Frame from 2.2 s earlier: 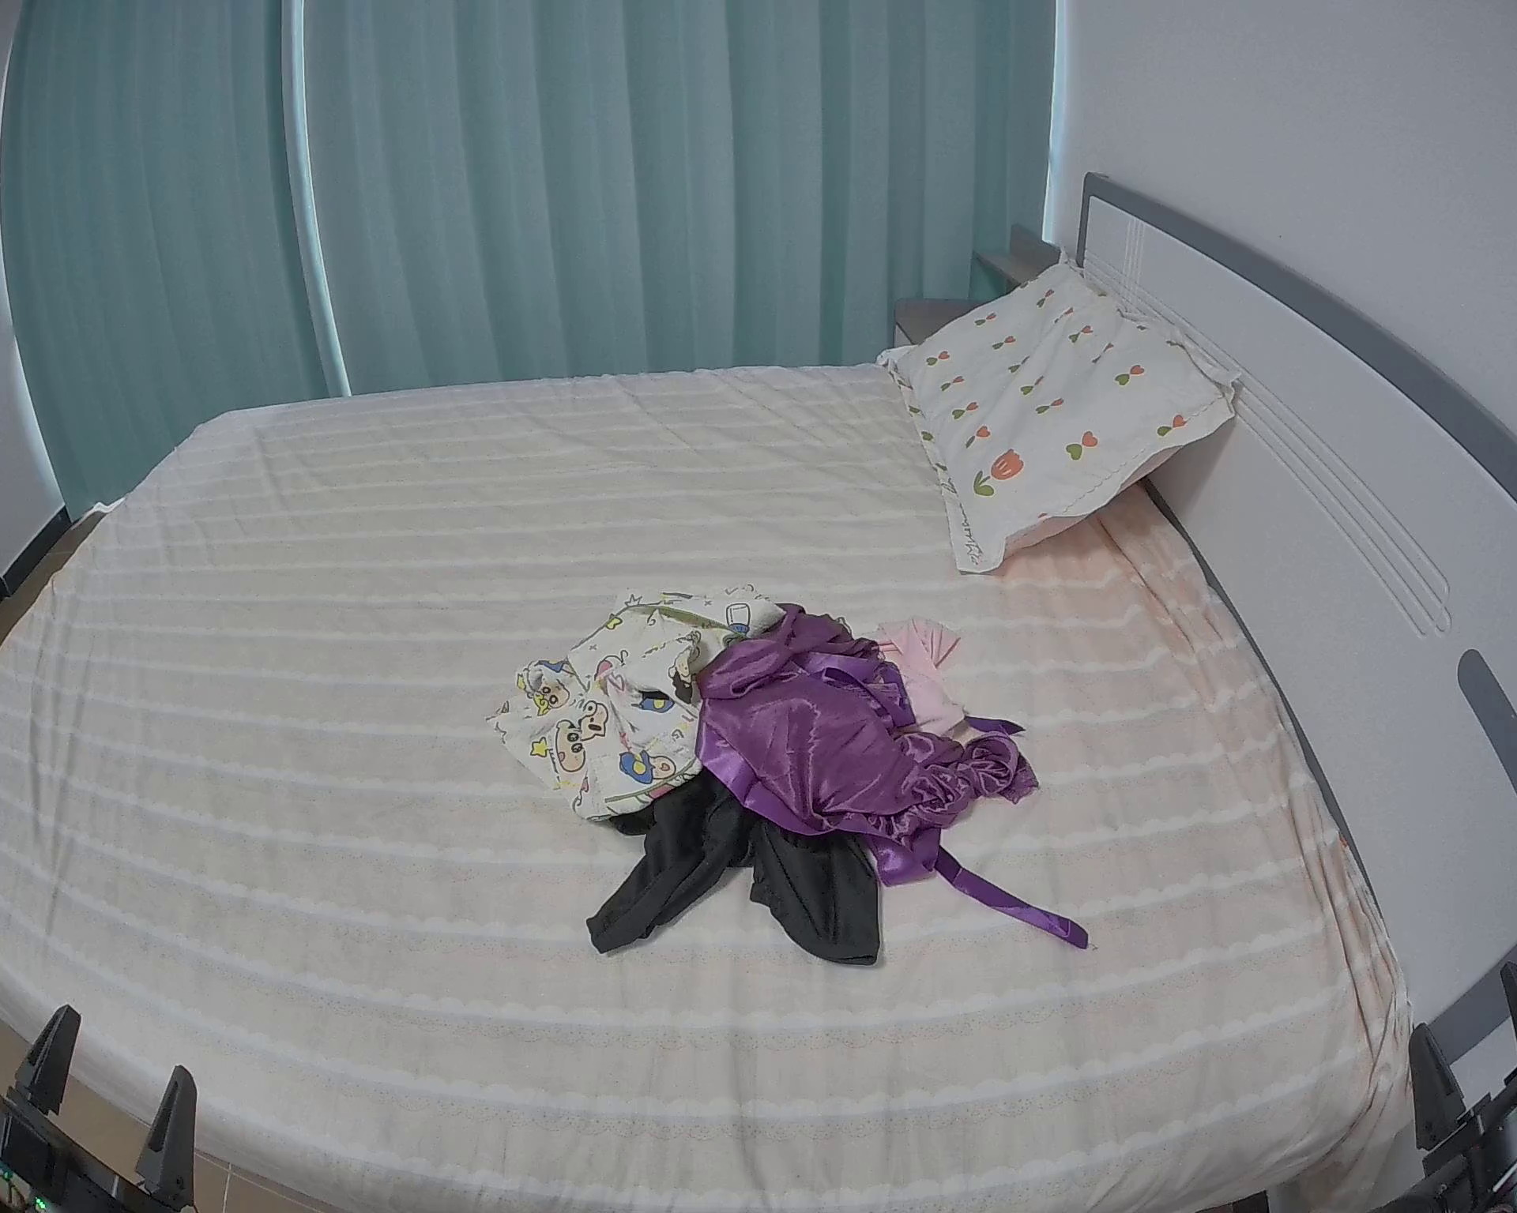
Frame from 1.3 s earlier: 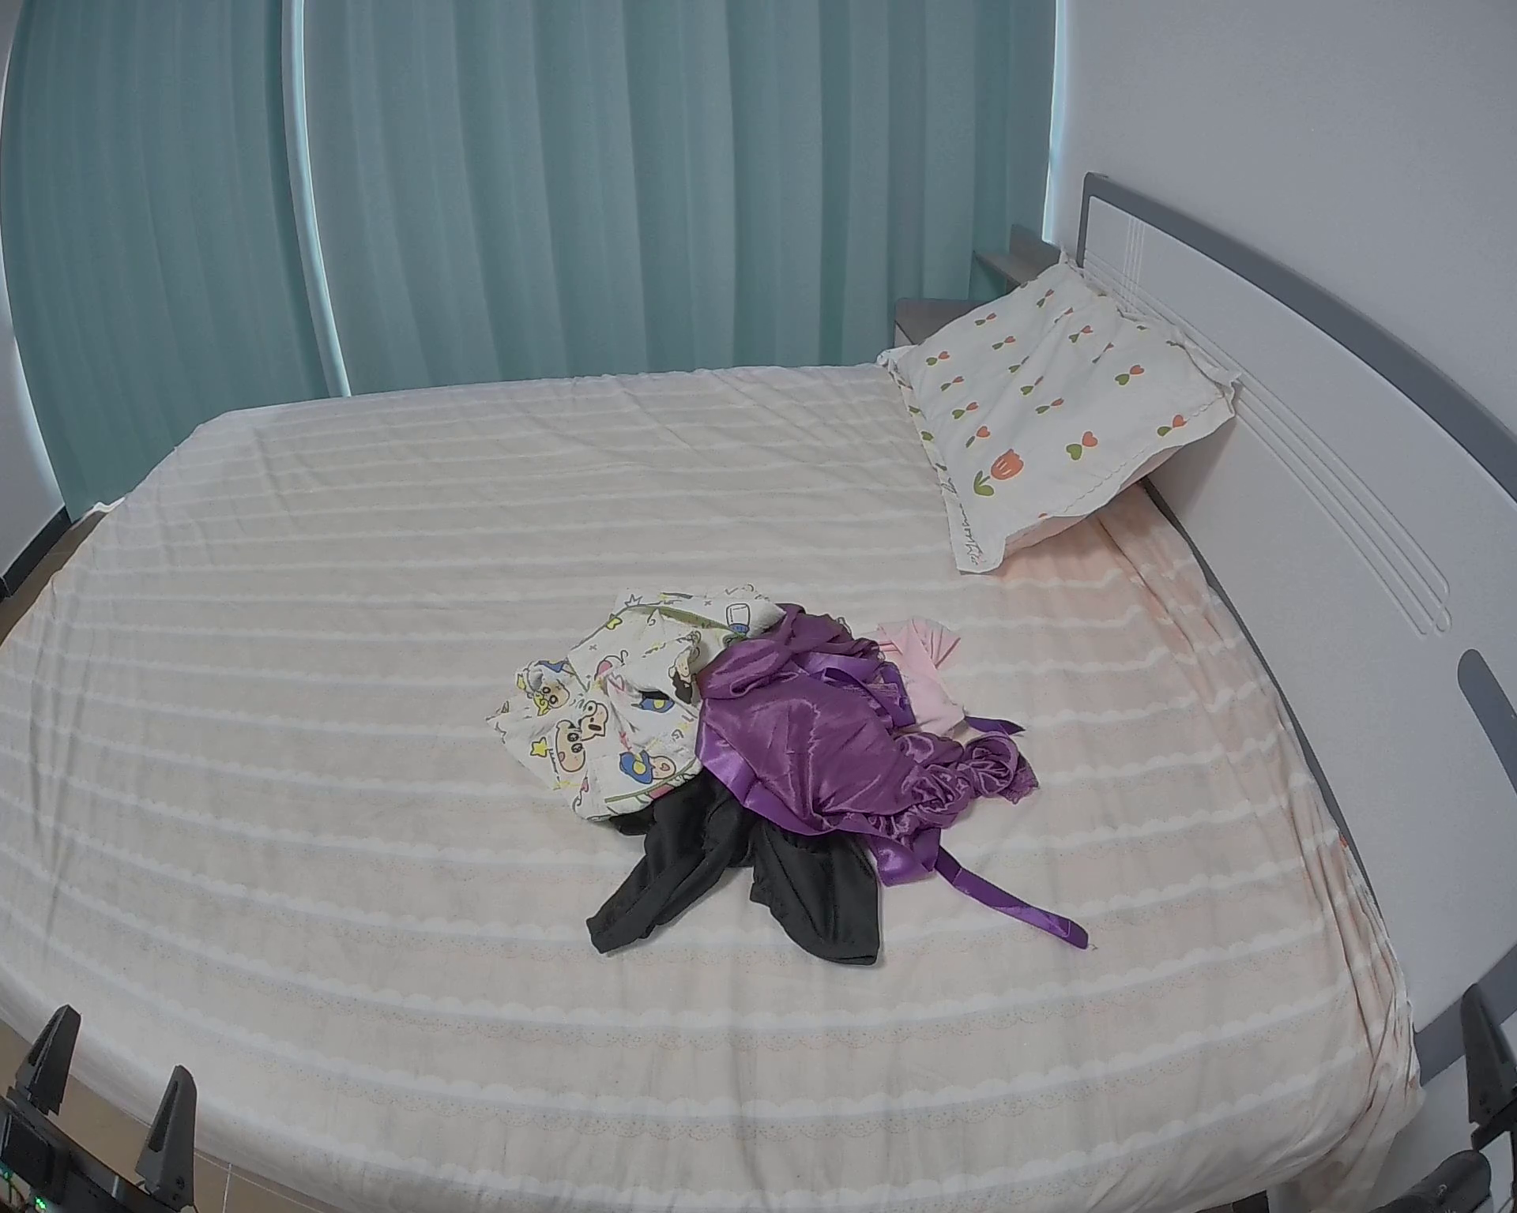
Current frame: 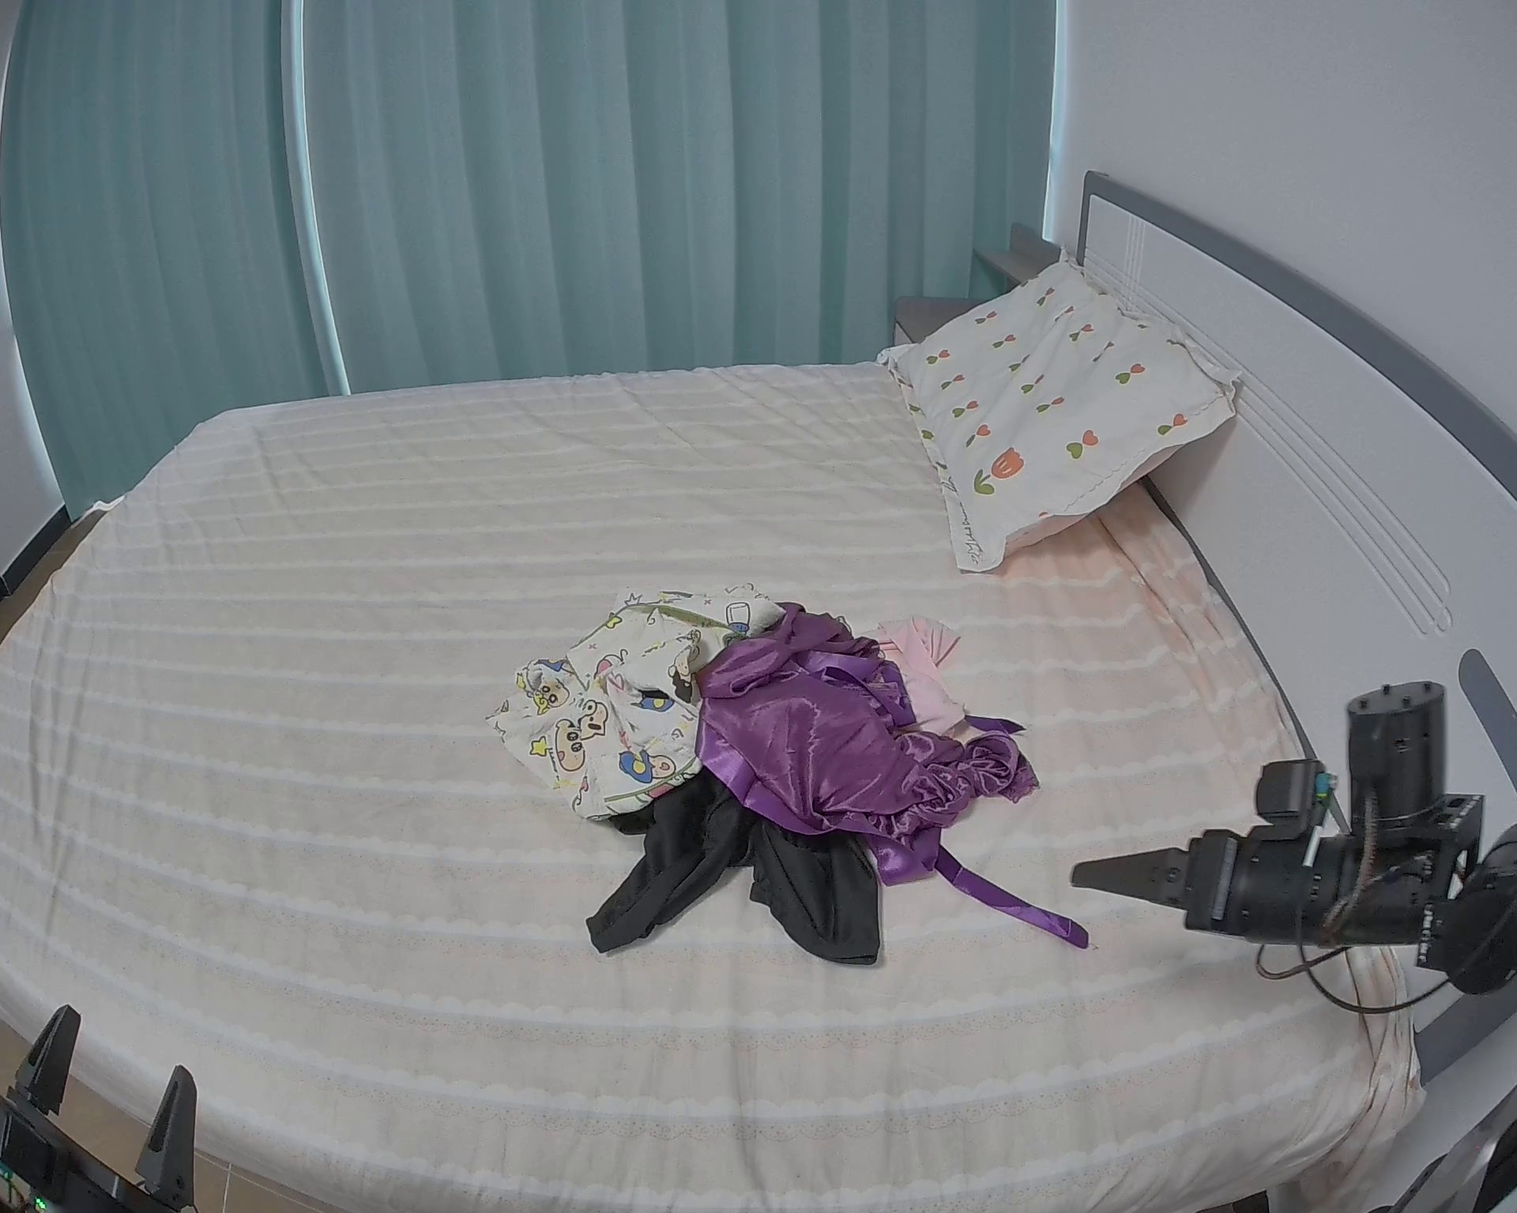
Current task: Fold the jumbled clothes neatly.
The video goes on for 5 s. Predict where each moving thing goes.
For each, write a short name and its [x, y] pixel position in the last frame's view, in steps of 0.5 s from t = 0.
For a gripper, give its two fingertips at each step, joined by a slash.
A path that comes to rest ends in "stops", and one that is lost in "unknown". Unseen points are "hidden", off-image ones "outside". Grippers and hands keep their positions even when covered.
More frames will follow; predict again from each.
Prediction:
black T-shirt: [737, 834] [737, 834] [737, 834] [743, 837] [758, 845] [773, 853] [788, 862] [804, 872] [798, 875] stops
robot's left gripper: [73, 1011]/[181, 1069] [73, 1011]/[181, 1069] [73, 1011]/[181, 1069] [73, 1011]/[181, 1069] [73, 1011]/[181, 1069] [73, 1011]/[181, 1069] [73, 1011]/[181, 1069] [77, 1010]/[188, 1075] [82, 1014]/[190, 1077] [43, 959]/[129, 1018] [198, 964]/[303, 1017]
robot's right gripper: [1080, 870]/[1154, 891] [912, 876]/[1006, 897] [824, 877]/[923, 899] [781, 907]/[877, 922] [816, 909]/[821, 910] [891, 930]/[896, 931] [998, 986]/[1002, 987] [1001, 988]/[1004, 990] [988, 1004]/[991, 1006] [984, 1011]/[988, 1013] [981, 1020]/[985, 1022]

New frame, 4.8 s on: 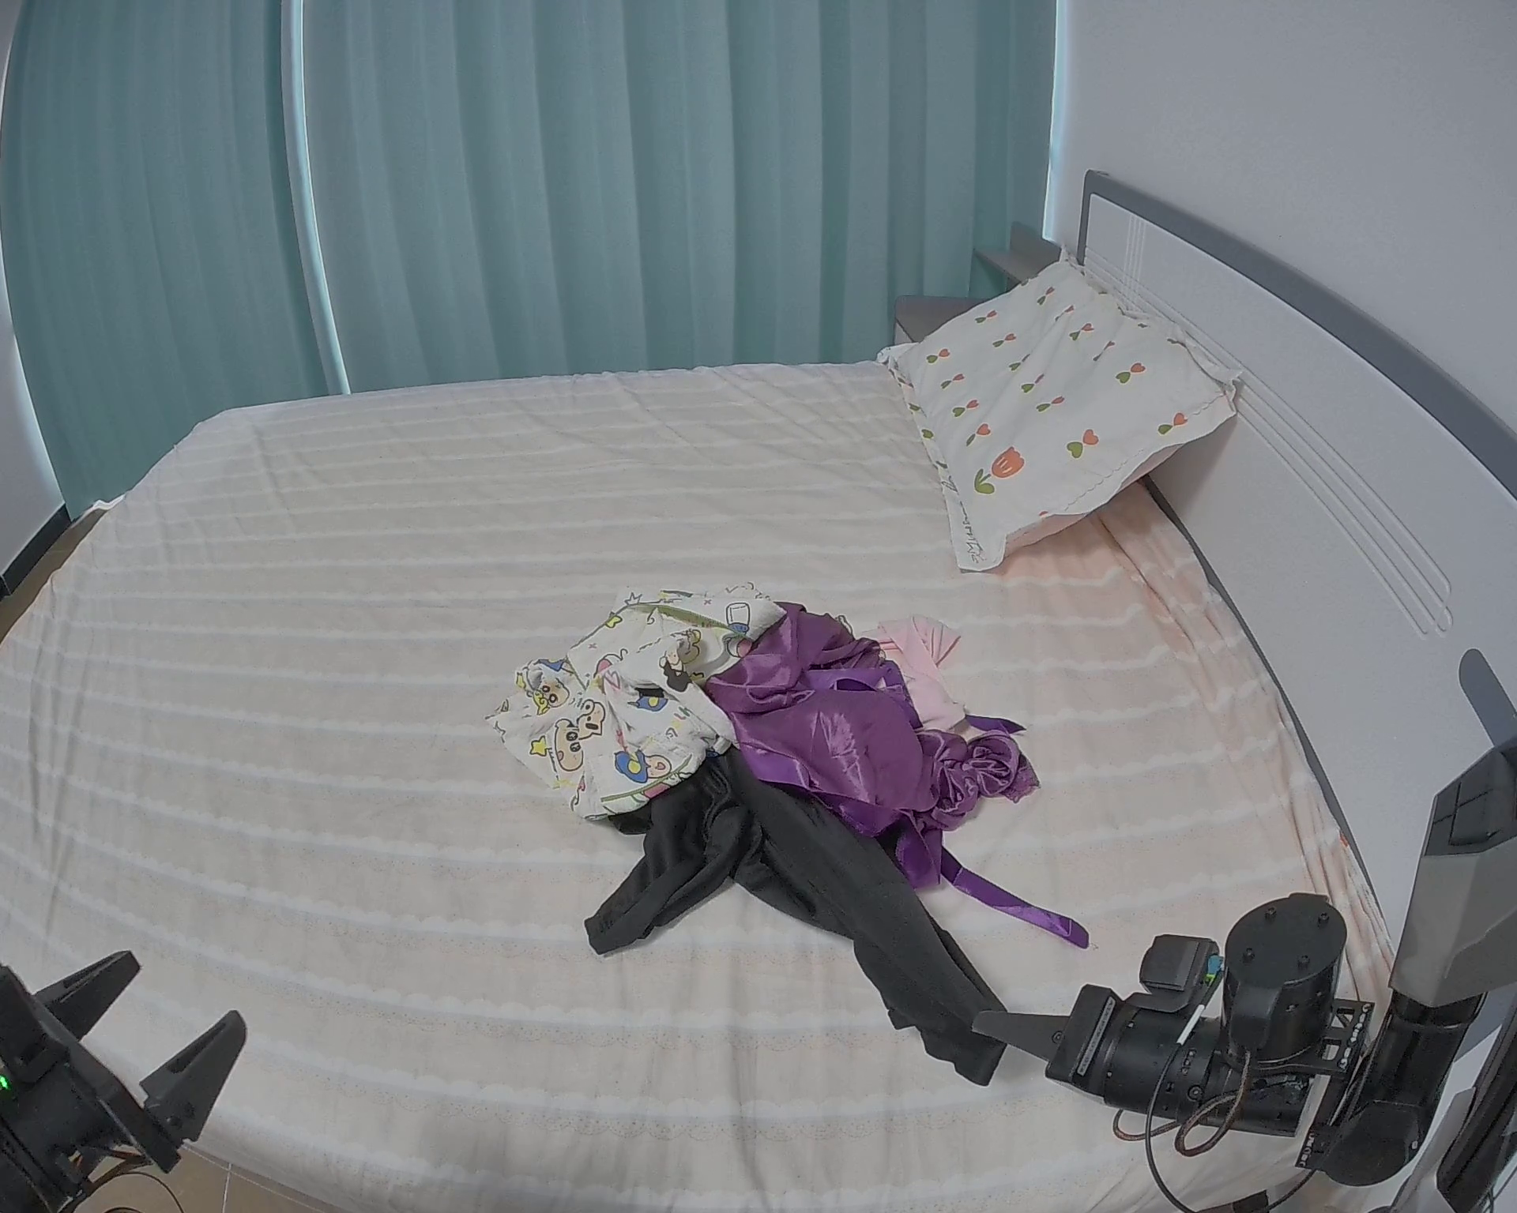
black T-shirt: [789, 879] [789, 879] [789, 879] [789, 881] [789, 881] [783, 858] [767, 860] [752, 912] [754, 901] [754, 893] [778, 894]
purple satin garment: [863, 742] [863, 742] [863, 742] [863, 742] [863, 742] [863, 740] [867, 736] [862, 738] [860, 714] [860, 707] [919, 704]
white cartoon-print garment: [633, 697] [633, 697] [633, 697] [633, 697] [633, 697] [633, 693] [637, 700] [637, 698] [643, 674] [644, 667] [698, 669]
robot's left gripper: [129, 959]/[230, 1018] [294, 954]/[401, 988] [461, 948]/[577, 954] [585, 917]/[696, 915] [632, 933]/[649, 931] [582, 851]/[589, 849] [451, 741]/[457, 736] [463, 836]/[468, 831] [472, 877]/[478, 873] stops
robot's right gripper: [982, 1017]/[985, 1019] [982, 1020]/[985, 1023] [983, 1020]/[986, 1022] [978, 1028]/[982, 1030] [977, 1031]/[981, 1033] [990, 962]/[993, 965] [1077, 754]/[1077, 757] [1007, 888]/[1009, 890] [992, 909]/[994, 912] [988, 916]/[990, 918] [997, 898]/[999, 900]

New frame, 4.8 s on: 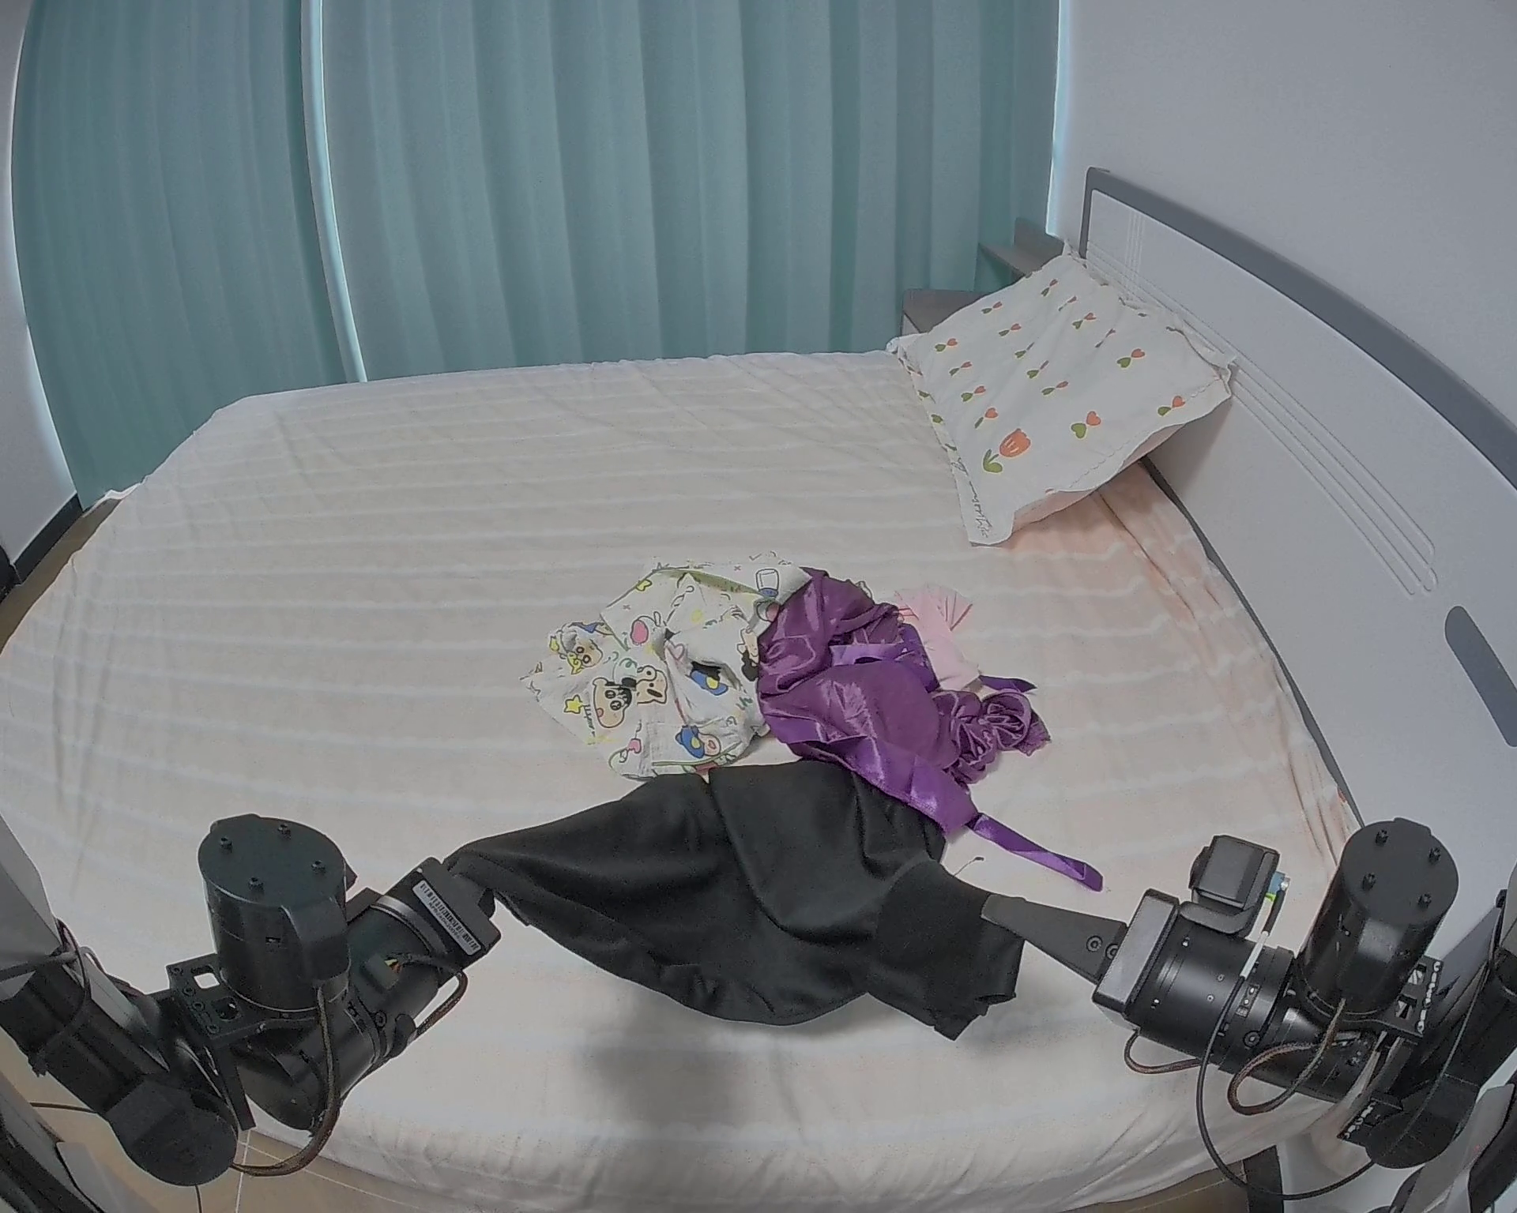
black T-shirt: [768, 893] [794, 896] [816, 900] [828, 910] [826, 924] [826, 932] [832, 933] [827, 914] [884, 896] [854, 851] [825, 807]
purple satin garment: [884, 704] [972, 704] [1057, 704] [1138, 706] [1207, 702] [1254, 700] [1287, 697] [1261, 656] [1237, 621] stops
white cartoon-print garment: [664, 668] [749, 670] [838, 669] [928, 666] [1016, 662] [1075, 661] [1116, 656] [1095, 614] [1074, 578] stops
robot's left gripper: [473, 878]/[479, 874] [473, 872]/[479, 868] [474, 872]/[479, 867] [473, 868]/[479, 864] [468, 860]/[474, 856] [471, 865]/[476, 860] [489, 879]/[495, 875] [499, 875]/[505, 870] [426, 793]/[431, 787] [379, 712]/[384, 705] [428, 654]/[432, 647]
robot's right gripper: [993, 904]/[996, 906] [1003, 889]/[1005, 892] [1006, 882]/[1008, 885] [1018, 868]/[1021, 871] [1023, 861]/[1025, 864] [1042, 841]/[1044, 844] [1064, 835]/[1066, 837] [1126, 813]/[1126, 814] [1293, 559]/[1289, 563] [1300, 233]/[1300, 240] [1139, 299]/[1141, 305]

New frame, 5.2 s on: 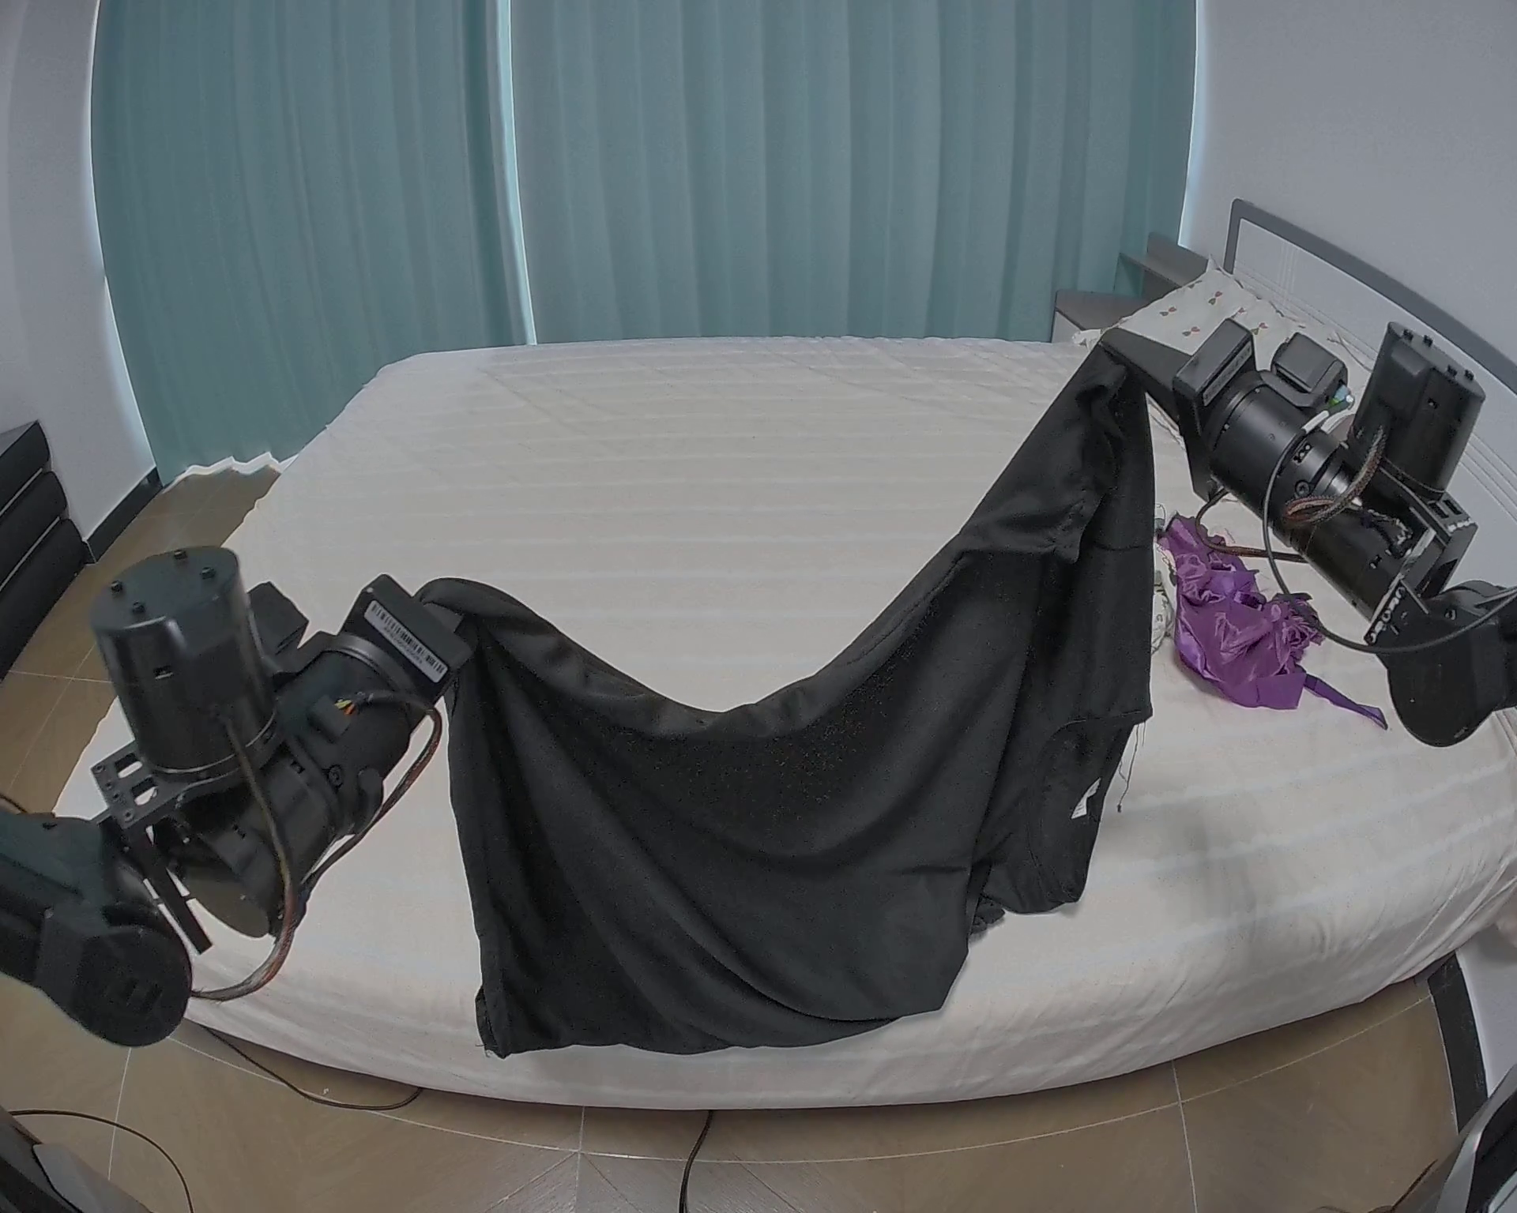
black T-shirt: [813, 789] [806, 848] [785, 900] [775, 941] [773, 943] [771, 945] [771, 940] [772, 933] [773, 923] [773, 910] [773, 896]
purple satin garment: [1237, 621] [1268, 666] [1297, 713] [1299, 718] [1299, 718] [1299, 718] [1295, 712] [1290, 705] [1285, 698] [1281, 691] [1277, 683]
white cartoon-print garment: [1074, 578] [1097, 623] [1121, 668] [1123, 673] [1123, 673] [1123, 673] [1121, 669] [1118, 664] [1115, 658] [1112, 652] [1108, 645]
robot's left gripper: [453, 612]/[458, 605] [487, 615]/[492, 609] [534, 661]/[540, 655] [489, 713]/[566, 642] [464, 774]/[543, 706] [455, 850]/[539, 775] [452, 955]/[535, 880] [465, 1021]/[548, 954] [446, 1065]/[538, 1016] [439, 1050]/[529, 1000] [463, 1010]/[469, 1007]
robot's right gripper: [1110, 339]/[1112, 345] [1063, 383]/[1065, 388] [1013, 458]/[1015, 462] [970, 526]/[1029, 589] [1001, 680]/[1072, 730] [1018, 750]/[1093, 798] [1062, 860]/[1130, 911] [1081, 912]/[1136, 970] [1071, 917]/[1124, 971] [1068, 925]/[1121, 978] [1047, 946]/[1106, 991]

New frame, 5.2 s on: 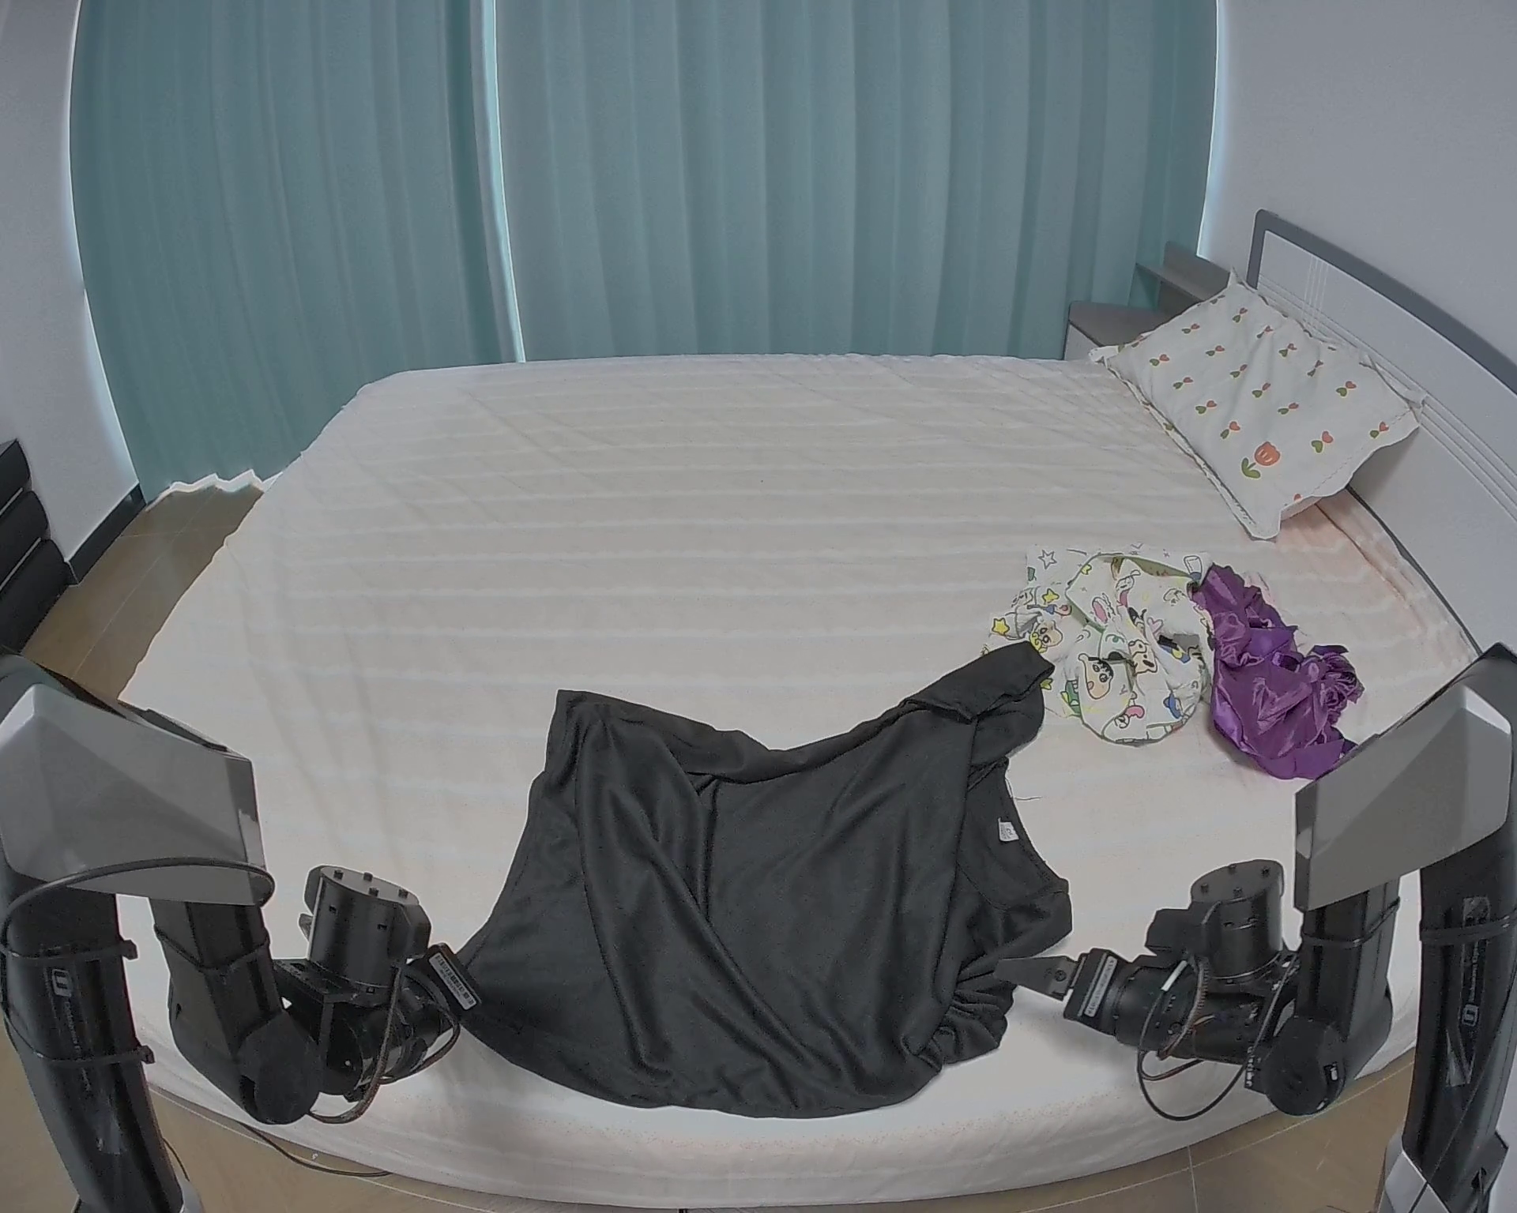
black T-shirt: [773, 891] [770, 888] [773, 888] [778, 886] [782, 894] [796, 921] [799, 926] [799, 926] [799, 956] [799, 993] [800, 1006]
purple satin garment: [1275, 680] [1275, 680] [1275, 680] [1275, 680] [1275, 680] [1275, 680] [1275, 680] [1275, 680] [1287, 699] [1301, 723] [1305, 730]
white cartoon-print garment: [1107, 642] [1107, 642] [1107, 642] [1107, 642] [1107, 642] [1107, 642] [1107, 642] [1107, 642] [1115, 659] [1126, 680] [1130, 689]
robot's left gripper: [450, 992]/[456, 988] [438, 958]/[443, 954] [436, 953]/[441, 948] [427, 960]/[433, 955] [415, 1042]/[422, 1040] [424, 1106]/[459, 1100] [394, 1085]/[502, 1056] [404, 1028]/[498, 971] [413, 1015]/[504, 953] [416, 1028]/[509, 969] [419, 1026]/[511, 968]
robot's right gripper: [1003, 965]/[1071, 1001] [941, 1005]/[1022, 1007] [997, 1012]/[1001, 1012] [1075, 988]/[1078, 989] [1127, 1022]/[1131, 1021] [1155, 1048]/[1161, 1046] [1110, 1039]/[1190, 1022] [1074, 980]/[1150, 993] [1069, 984]/[1144, 998] stops

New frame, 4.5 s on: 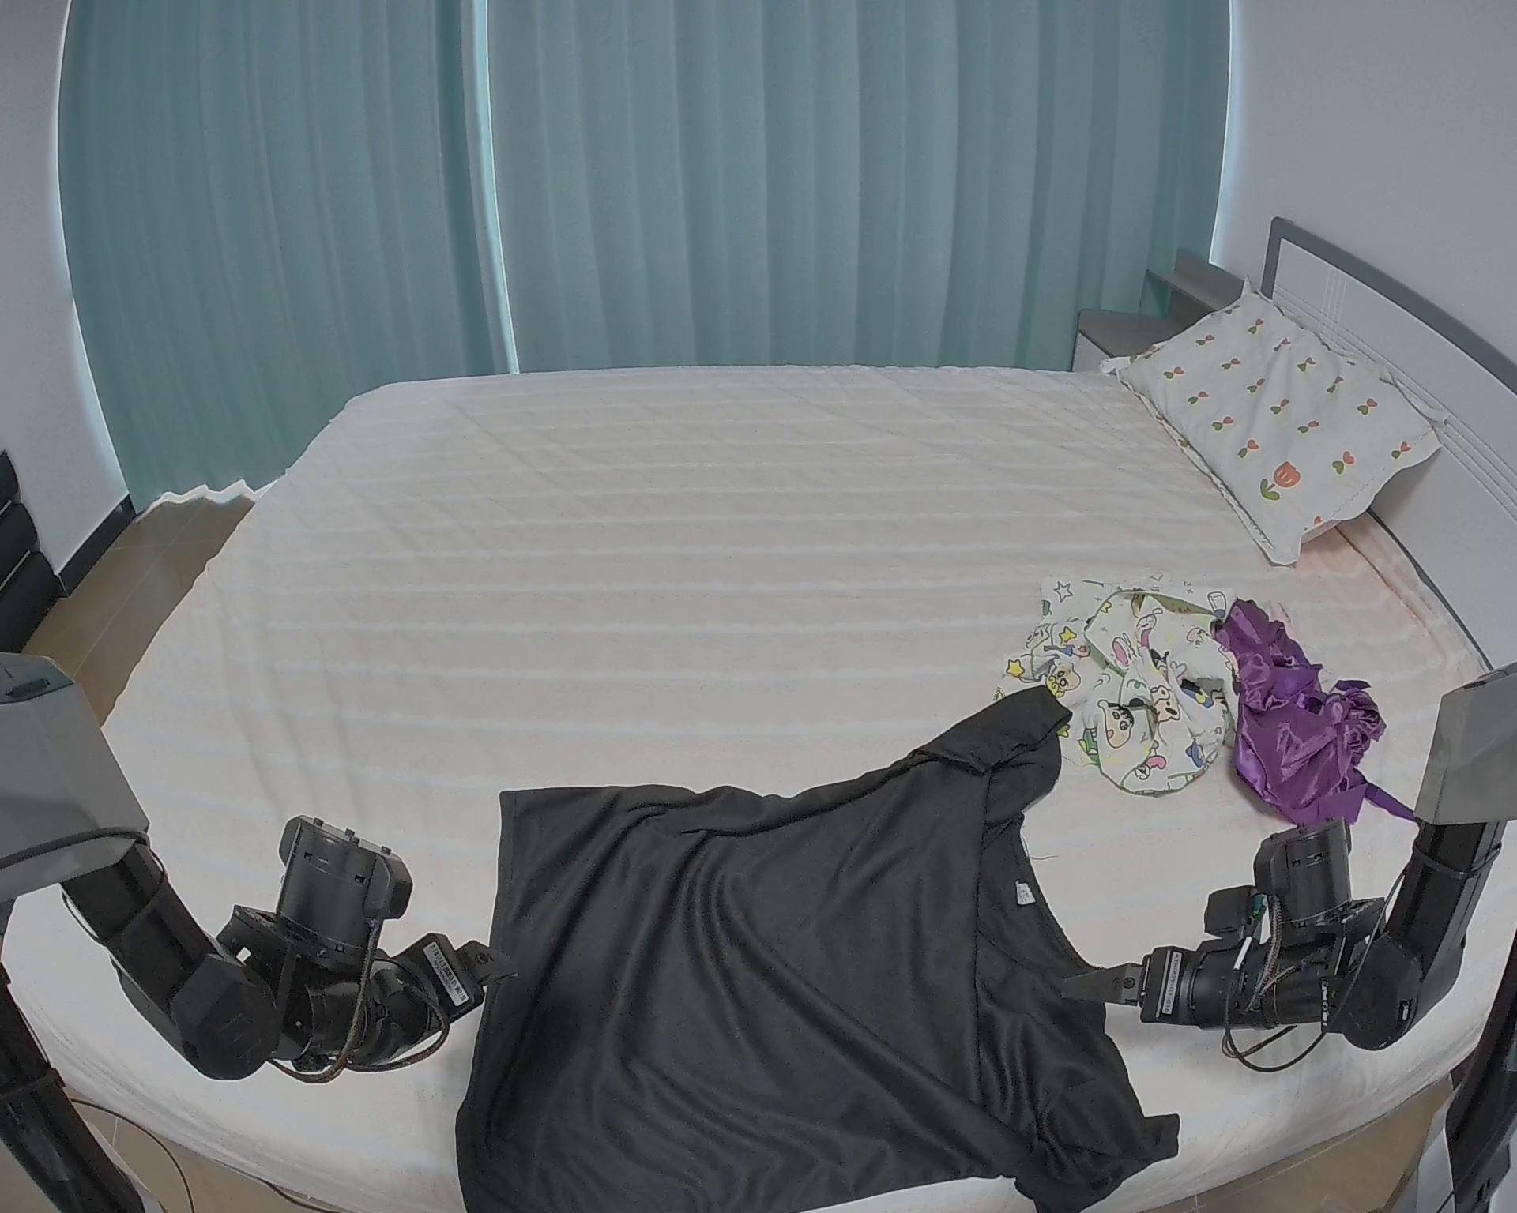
black T-shirt: [799, 993] [800, 1006] [807, 1016] [834, 1014] [834, 1014] [828, 1006] [823, 997] [815, 989] [802, 980] [789, 976] [777, 974]
white cartoon-print garment: [1126, 680] [1130, 689] [1137, 696] [1154, 694] stops
robot's left gripper: [416, 1028]/[509, 969] [419, 1026]/[511, 968] [423, 1020]/[510, 955] [431, 1001]/[517, 932] [481, 889]/[566, 818] [496, 840]/[575, 781] [534, 830]/[561, 810] [497, 764]/[501, 760] [470, 739]/[474, 735] [411, 752]/[465, 682] [384, 755]/[435, 685]
robot's right gripper: [1067, 984]/[1142, 998] [1067, 990]/[1143, 1003] [1065, 993]/[1140, 1005] [1062, 995]/[1138, 1007] [1061, 991]/[1137, 1006] [1055, 980]/[1130, 996] [1045, 989]/[1122, 1001] [1043, 987]/[1120, 1001] [1048, 937]/[1118, 963] [1059, 901]/[1126, 935] [1072, 884]/[1136, 922]

